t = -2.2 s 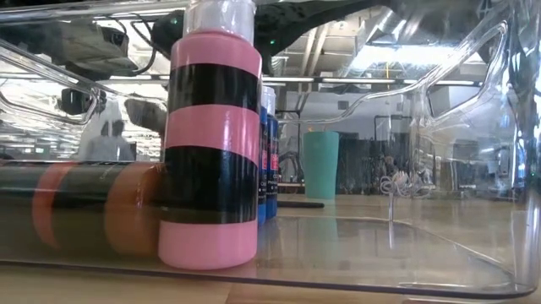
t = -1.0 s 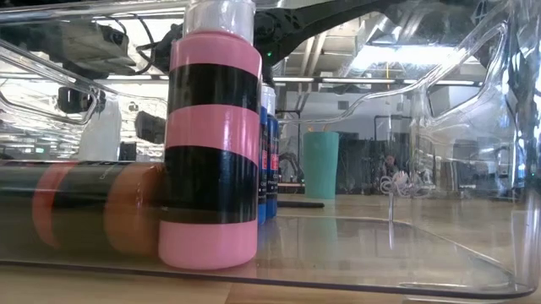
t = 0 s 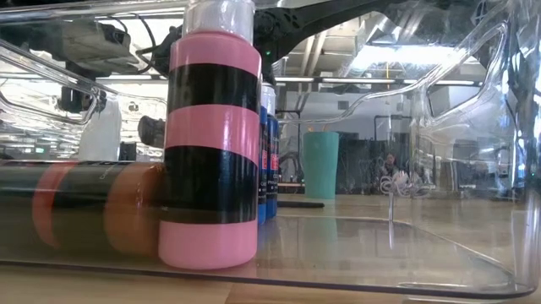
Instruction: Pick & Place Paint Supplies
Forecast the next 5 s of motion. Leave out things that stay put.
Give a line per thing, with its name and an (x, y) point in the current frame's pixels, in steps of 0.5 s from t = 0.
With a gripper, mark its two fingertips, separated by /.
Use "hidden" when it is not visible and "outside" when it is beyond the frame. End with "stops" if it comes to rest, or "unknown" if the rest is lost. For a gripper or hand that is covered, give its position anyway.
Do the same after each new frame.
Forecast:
thin paintbrush: hidden hidden hidden hidden hidden hidden hidden hidden (321, 101) (318, 102) (311, 114)
robot's left gripper: (137, 67)/(137, 67) (139, 64)/(139, 64) (140, 62)/(140, 62) (148, 71)/(148, 71) (150, 70)/(150, 70) (151, 72)/(151, 72) (156, 77)/(156, 77) (162, 94)/(162, 94) (163, 105)/(163, 105) (167, 103)/(167, 103) (173, 97)/(173, 97)
robot's right gripper: (195, 220)/(197, 220) (191, 210)/(191, 210) (190, 200)/(191, 200) (188, 160)/(188, 160) (212, 87)/(212, 87) (247, 65)/(247, 65) (290, 76)/(290, 76) (326, 76)/(326, 76) (318, 76)/(318, 76) (315, 75)/(315, 75) (308, 96)/(308, 96)

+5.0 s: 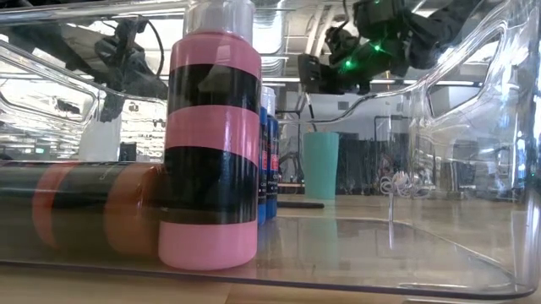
robot's left gripper: (173, 97)/(173, 97) (173, 97)/(173, 96) (180, 60)/(180, 59) (183, 40)/(183, 39) (185, 32)/(185, 31) (187, 34)/(187, 34) (192, 43)/(192, 43) (197, 39)/(197, 38) stops
robot's right gripper: (308, 96)/(308, 96) (309, 95)/(316, 97) (302, 16)/(313, 24) (298, 23)/(303, 39) (261, 113)/(265, 121) (250, 170)/(254, 176) (229, 176)/(233, 182) (228, 192)/(235, 197) (232, 209)/(238, 213) (229, 213)/(235, 213) (239, 234)/(241, 233)

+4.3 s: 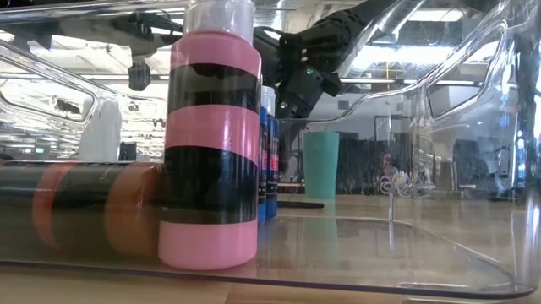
black paintbrush: (287, 203) (287, 199) (287, 194) (274, 85) (295, 58) (307, 77) (314, 101) (318, 116) hidden hidden hidden
robot's left gripper: (198, 37)/(198, 37) (198, 37)/(198, 37) (198, 36)/(198, 36) (198, 33)/(198, 32) (197, 30)/(197, 30) (197, 26)/(197, 25) (196, 24)/(196, 23) (196, 29)/(196, 28) (193, 23)/(193, 23) (193, 22)/(193, 21) outside
robot's right gripper: (229, 212)/(235, 213) (229, 221)/(234, 220) (234, 215)/(235, 215) (230, 72)/(230, 72) (279, 34)/(279, 34) (315, 78)/(315, 78) (310, 95)/(310, 95) (308, 98)/(308, 98) (319, 107)/(321, 108) (318, 90)/(325, 94) (305, 40)/(312, 48)

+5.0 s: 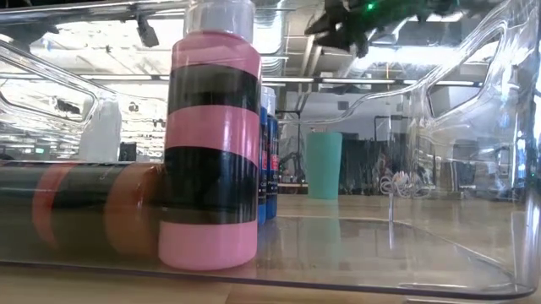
robot's left gripper: outside outside outside (187, 22)/(187, 22) outside outside stops
robot's right gripper: (305, 40)/(312, 48) (292, 21)/(298, 29) (260, 17)/(266, 26) (250, 26)/(255, 34) (229, 76)/(234, 82) (222, 131)/(228, 134) (214, 138)/(223, 143) (212, 137)/(221, 143) (210, 140)/(220, 147) (212, 132)/(220, 140) (202, 156)/(212, 162)

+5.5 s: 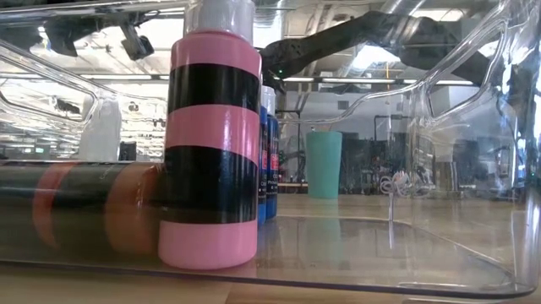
robot's left gripper: outside outside outside outside outside outside outside outside outside outside (177, 1)/(177, 1)
robot's right gripper: (210, 160)/(218, 164) (213, 162)/(220, 166) (213, 154)/(220, 160) (214, 146)/(220, 152) (196, 137)/(202, 144) (193, 134)/(195, 139) (216, 164)/(220, 167) (215, 177)/(219, 180) (190, 166)/(194, 170) (159, 118)/(161, 124) (186, 53)/(189, 59)

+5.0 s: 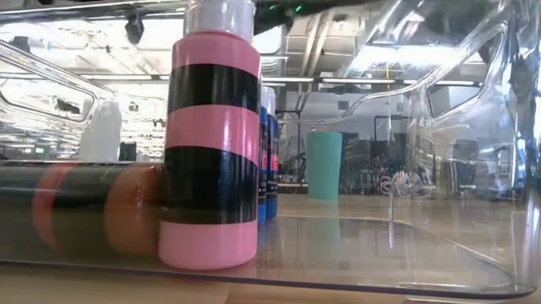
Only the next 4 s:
robot's left gripper: (177, 1)/(177, 1) (164, 87)/(165, 86) (177, 120)/(180, 118) (168, 131)/(174, 130) (171, 135)/(178, 133) (177, 135)/(183, 132) (180, 134)/(185, 131) (178, 147)/(182, 145) (165, 168)/(168, 167)
robot's right gripper: (186, 53)/(189, 59) outside outside outside outside outside (364, 15)/(365, 23) outside outside

